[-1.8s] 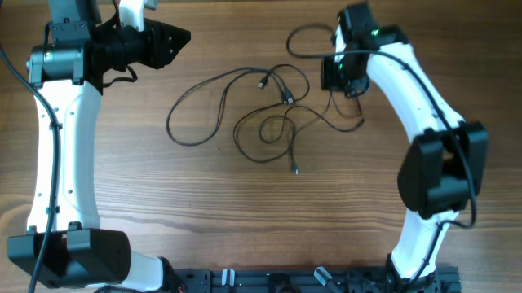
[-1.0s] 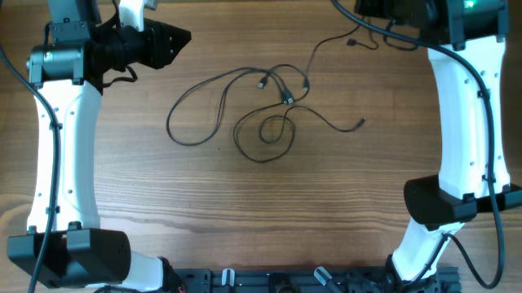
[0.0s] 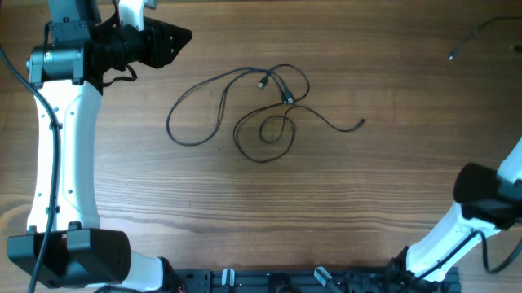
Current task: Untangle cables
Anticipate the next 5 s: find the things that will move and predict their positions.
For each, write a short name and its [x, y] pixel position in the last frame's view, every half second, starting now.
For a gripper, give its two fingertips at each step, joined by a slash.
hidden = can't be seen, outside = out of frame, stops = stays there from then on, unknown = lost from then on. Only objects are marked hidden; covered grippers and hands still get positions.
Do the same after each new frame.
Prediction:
short thin black cable: [489, 34] [493, 14] [493, 38] [492, 59] [483, 59] [475, 60] stops
robot's left gripper: [178, 31]/[190, 35] [178, 30]/[190, 34] [179, 35]/[191, 39] [183, 37]/[195, 41] [194, 39]/[207, 44] [194, 40]/[207, 45] [188, 42]/[207, 49] [179, 40]/[205, 48] [174, 35]/[201, 44] [173, 36]/[200, 46] [143, 37]/[172, 43]
robot's right gripper: outside outside outside outside outside [511, 21]/outside outside outside [439, 7]/[483, 34] [377, 36]/[423, 49] [360, 68]/[403, 76]

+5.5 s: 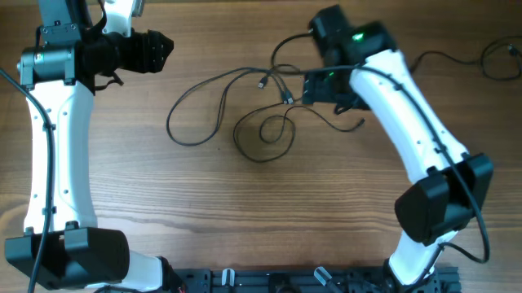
long thin black cable: [287, 116] [287, 116] [287, 116] [287, 116] [287, 116] [285, 116] [281, 110] [285, 85] [291, 62] [319, 49] [364, 51]
robot's right gripper: [314, 100]/[355, 103] [300, 119]/[336, 122] [279, 128]/[312, 128] [276, 135]/[308, 134] [278, 137]/[307, 136] [287, 135]/[295, 135] [280, 132]/[281, 132] [280, 96]/[280, 96] [314, 19]/[315, 19] outside outside

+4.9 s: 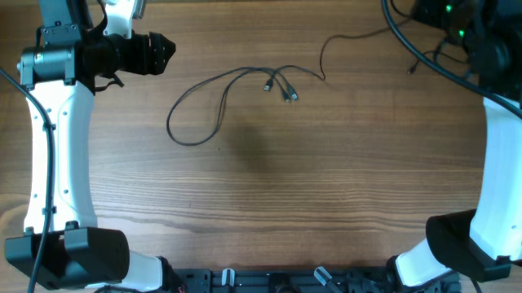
long thin black cable: [363, 47] [361, 64] [343, 78] [323, 90] [308, 96] [303, 99] [307, 104] [307, 104] [309, 104] [317, 97] [331, 77]
robot's right gripper: outside [415, 27]/[416, 27] [383, 47]/[384, 47] [358, 69]/[358, 69] [324, 86]/[324, 86] [318, 84]/[319, 84] [307, 80]/[324, 84] [306, 85]/[322, 90] [314, 87]/[314, 88] [312, 83]/[312, 83] [342, 33]/[342, 33]

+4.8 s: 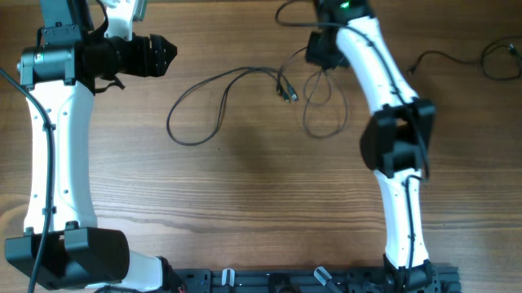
long thin black cable: [321, 90] [346, 57] [344, 50] [323, 59] [349, 59] [379, 56] [390, 49] [447, 45] [498, 65] [501, 84] [503, 97]
thick black cable: [228, 99] [247, 92] [251, 88] [241, 91] [268, 100] [298, 107] stops
robot's left gripper: [146, 46]/[176, 51] [146, 48]/[176, 53] [146, 49]/[176, 53] [146, 47]/[176, 52] [146, 47]/[176, 52] [146, 47]/[176, 52] [147, 47]/[177, 52] [147, 47]/[177, 52] [147, 47]/[177, 52] [161, 44]/[190, 51] [164, 43]/[193, 51]
robot's right gripper: [325, 60]/[325, 60] [360, 11]/[361, 11] outside [310, 21]/[311, 21] outside outside outside outside outside outside outside

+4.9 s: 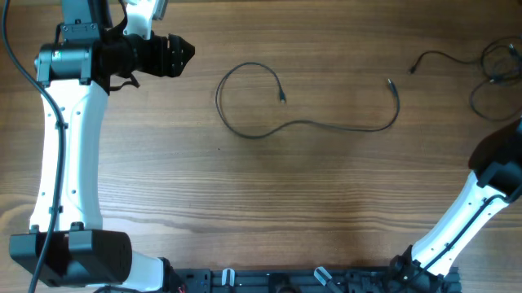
long thin black cable: [499, 88] [519, 134] [514, 122] [511, 120] [510, 110] stops
robot's left gripper: [164, 43]/[193, 51] [164, 43]/[193, 51] [166, 43]/[195, 51] [167, 43]/[195, 51] [166, 43]/[195, 51] [166, 45]/[195, 52] [167, 50]/[196, 57] [173, 55]/[194, 60] [211, 72]/[233, 78] [225, 82]/[246, 88] [218, 80]/[239, 87]
robot's right gripper: outside outside outside outside outside [492, 45]/outside [419, 38]/[457, 61] [361, 43]/[405, 56] [366, 42]/[411, 55] [370, 67]/[413, 82] [358, 104]/[394, 121]

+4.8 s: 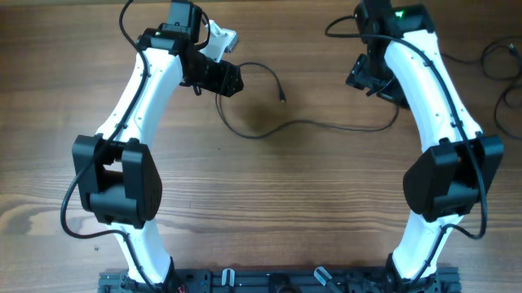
thick black cable: [298, 107] [298, 107] [298, 107] [290, 107] [281, 106] [271, 103] [273, 90] [298, 73] [334, 78] [392, 90] [431, 124]
robot's left gripper: [221, 80]/[242, 87] [217, 80]/[238, 87] [215, 80]/[237, 87] [215, 80]/[236, 87] [214, 82]/[236, 89] [206, 81]/[228, 89] [186, 80]/[209, 86] stops
robot's right gripper: [364, 89]/[402, 106] [348, 115]/[382, 133] [337, 119]/[367, 140] [341, 122]/[354, 132] [326, 106]/[326, 106] [312, 96]/[312, 97] [318, 53]/[318, 53] outside outside outside outside

